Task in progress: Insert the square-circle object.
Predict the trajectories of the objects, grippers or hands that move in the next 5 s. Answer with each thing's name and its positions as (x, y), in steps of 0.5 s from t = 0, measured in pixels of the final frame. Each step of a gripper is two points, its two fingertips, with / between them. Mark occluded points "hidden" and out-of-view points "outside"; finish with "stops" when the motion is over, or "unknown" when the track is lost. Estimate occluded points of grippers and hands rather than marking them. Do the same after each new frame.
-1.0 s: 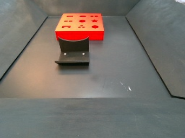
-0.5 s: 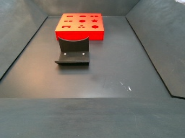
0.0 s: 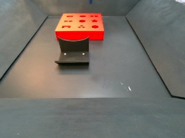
blue two-pronged square-circle peg: (90, 1) (91, 1) (93, 1) (94, 1) (94, 1) (94, 2) (93, 3) (94, 6) (95, 7) (95, 10) (93, 15)
robot gripper: outside outside outside outside outside outside outside (94, 3)/(94, 1) (95, 5)/(95, 3) (95, 8)/(95, 7) (93, 14)/(93, 12)

